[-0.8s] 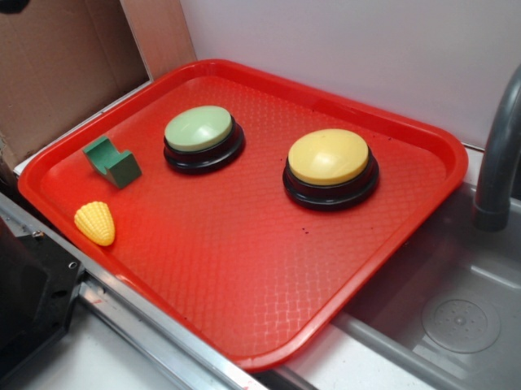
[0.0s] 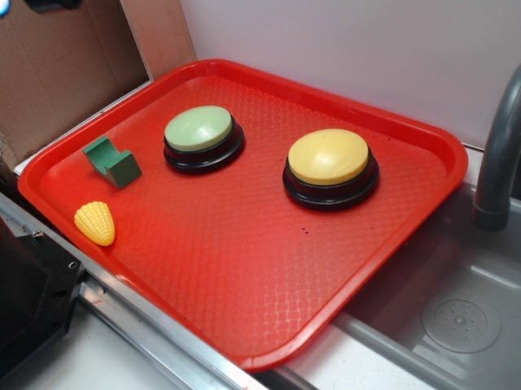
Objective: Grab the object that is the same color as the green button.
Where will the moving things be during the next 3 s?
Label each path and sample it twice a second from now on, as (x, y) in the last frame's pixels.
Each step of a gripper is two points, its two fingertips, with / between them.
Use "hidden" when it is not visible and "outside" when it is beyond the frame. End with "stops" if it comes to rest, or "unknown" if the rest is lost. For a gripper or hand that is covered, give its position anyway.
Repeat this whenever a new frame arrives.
dark green arch block: (112, 163) (112, 163) (112, 163) (112, 163) (113, 163) (112, 152) (106, 121)
robot's right gripper: (8, 14)/(69, 6) (56, 84)/(119, 58) (81, 133)/(130, 101) (84, 156)/(129, 124) (95, 169)/(138, 140) (100, 167)/(135, 145) (110, 98)/(154, 86)

